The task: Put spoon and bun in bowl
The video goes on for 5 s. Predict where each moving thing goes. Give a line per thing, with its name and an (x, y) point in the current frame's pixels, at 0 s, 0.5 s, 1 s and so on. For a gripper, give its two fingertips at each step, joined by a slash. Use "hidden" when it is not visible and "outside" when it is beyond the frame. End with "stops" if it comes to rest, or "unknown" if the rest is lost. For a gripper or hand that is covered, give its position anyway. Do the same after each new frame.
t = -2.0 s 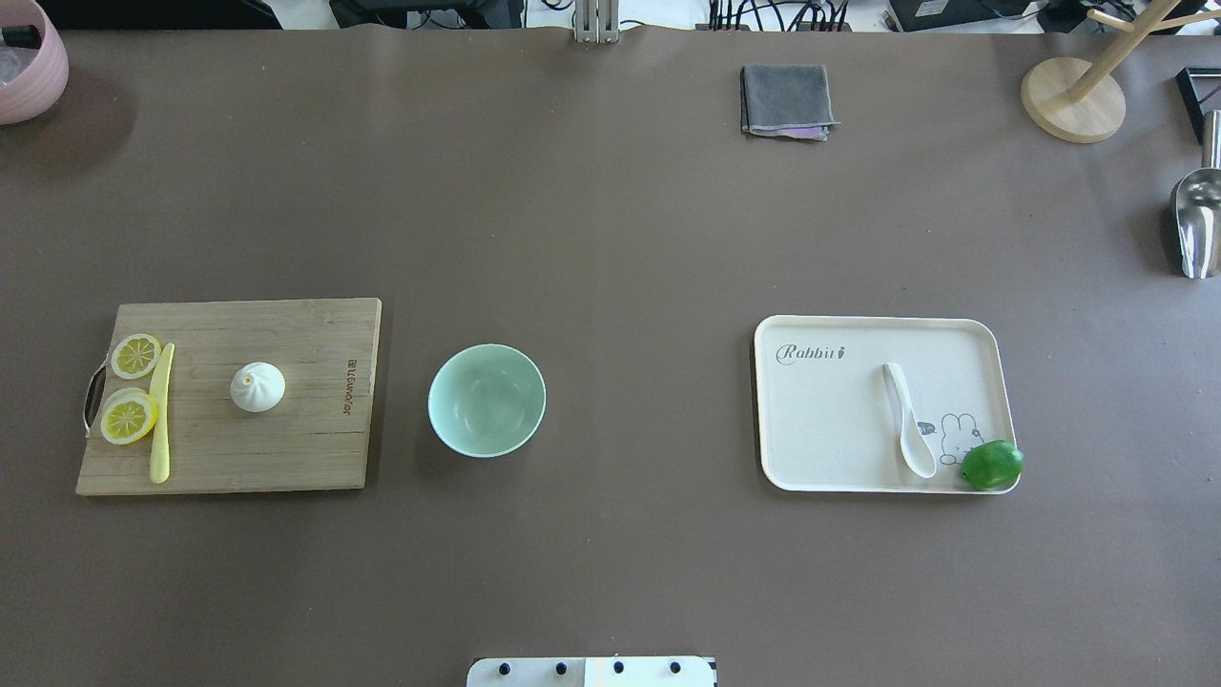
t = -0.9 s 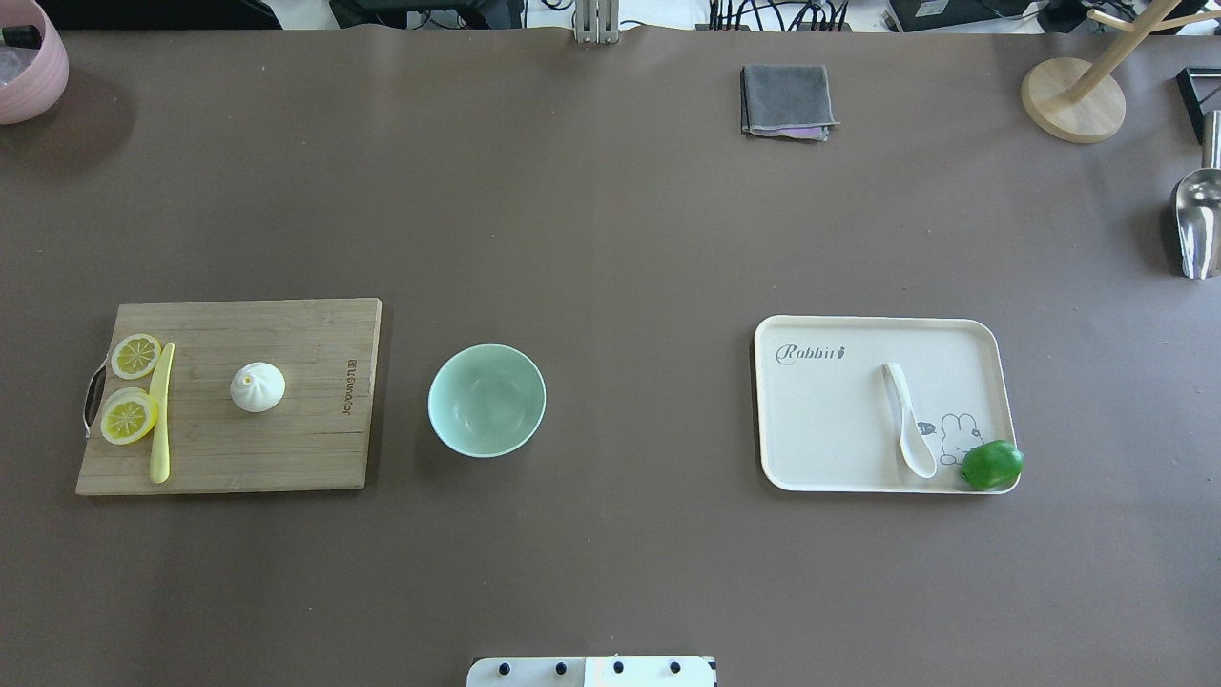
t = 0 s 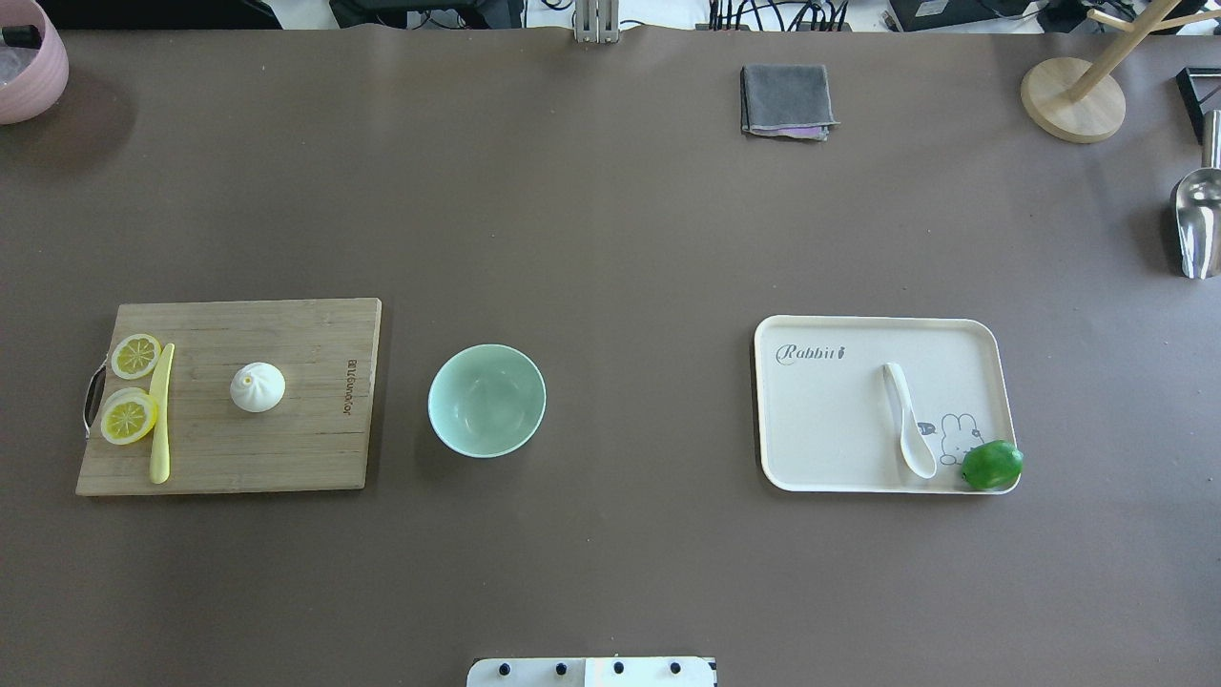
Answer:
white ceramic spoon: (910, 424) (910, 424) (910, 424) (910, 424) (910, 424) (910, 424) (898, 419) (781, 392) (662, 380) hidden hidden
robot's right gripper: outside (1059, 252)/(1128, 250) (945, 308)/(1015, 309) (891, 363)/(954, 363) (884, 390)/(927, 388) (890, 394)/(913, 393) (877, 386)/(889, 386) (765, 353)/(778, 356) (620, 355)/(631, 361) (533, 368)/(543, 376) (508, 367)/(528, 382)

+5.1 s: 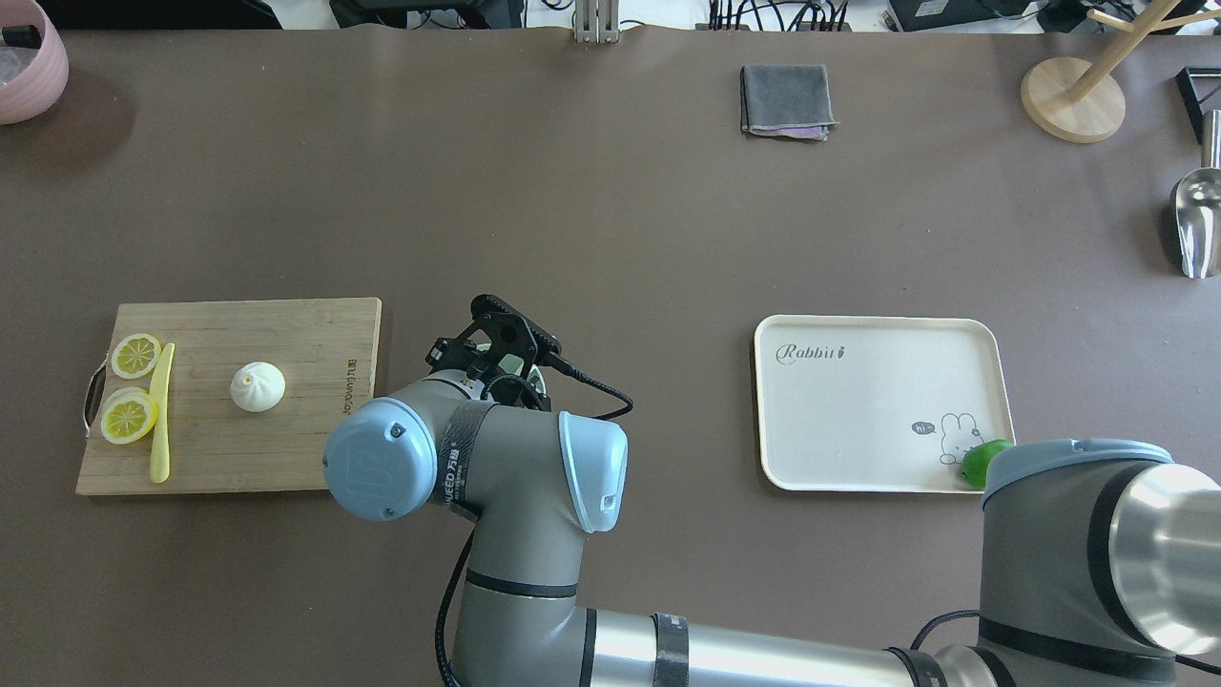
white steamed bun: (258, 387) (258, 387) (258, 387) (258, 387) (265, 381) (313, 363) (393, 359) (440, 394) (467, 414) stops
robot's left gripper: outside (32, 237)/(80, 267) (182, 297)/(235, 331) (230, 353)/(281, 387) (247, 368)/(275, 387) (308, 346)/(320, 354) (462, 363)/(474, 367) (496, 377)/(535, 393) (483, 373)/(540, 397) (400, 337)/(456, 357) (187, 279)/(238, 308)
robot's right gripper: (498, 352)/(536, 378) (550, 267)/(622, 303) (717, 192)/(800, 208) (859, 167)/(938, 170) (880, 166)/(959, 168) (882, 166)/(960, 169) (883, 166)/(962, 169) (883, 166)/(962, 169) (885, 167)/(963, 170) (938, 181)/(1015, 178) (1115, 213)/(1191, 198)

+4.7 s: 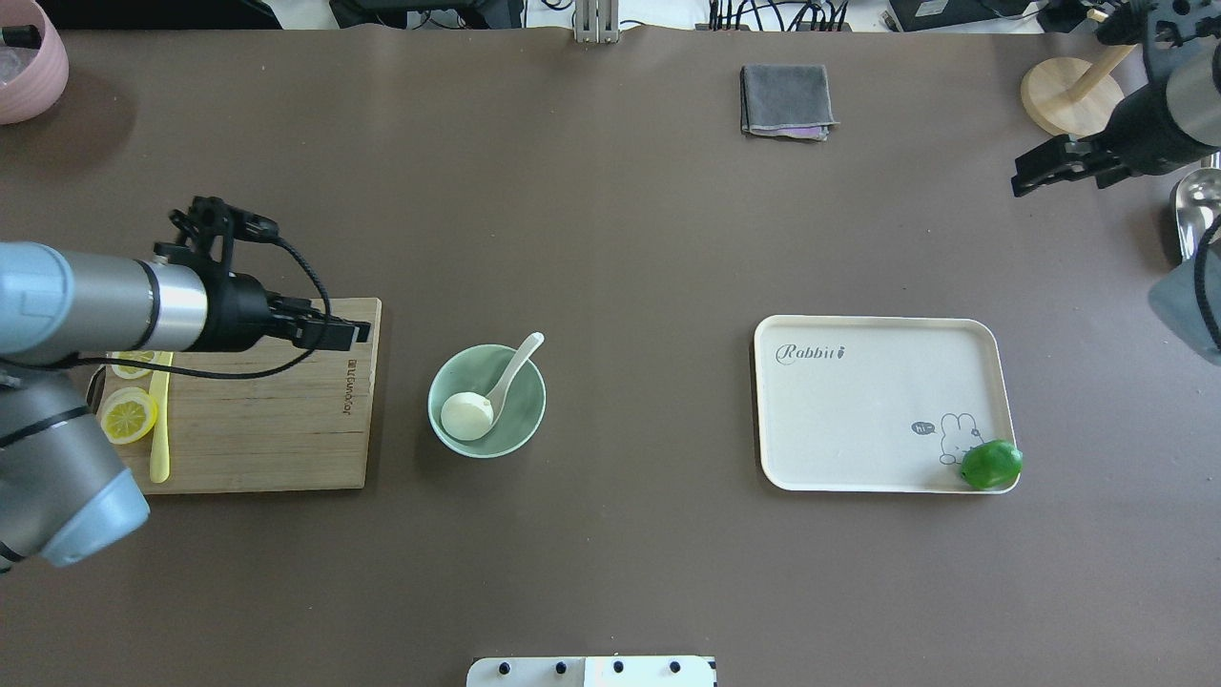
robot's left gripper: (312, 309)/(366, 331) (81, 252)/(130, 287) outside outside outside outside outside stops
robot's right gripper: (1012, 188)/(1090, 180) (1201, 246)/outside outside outside outside outside outside outside outside outside outside

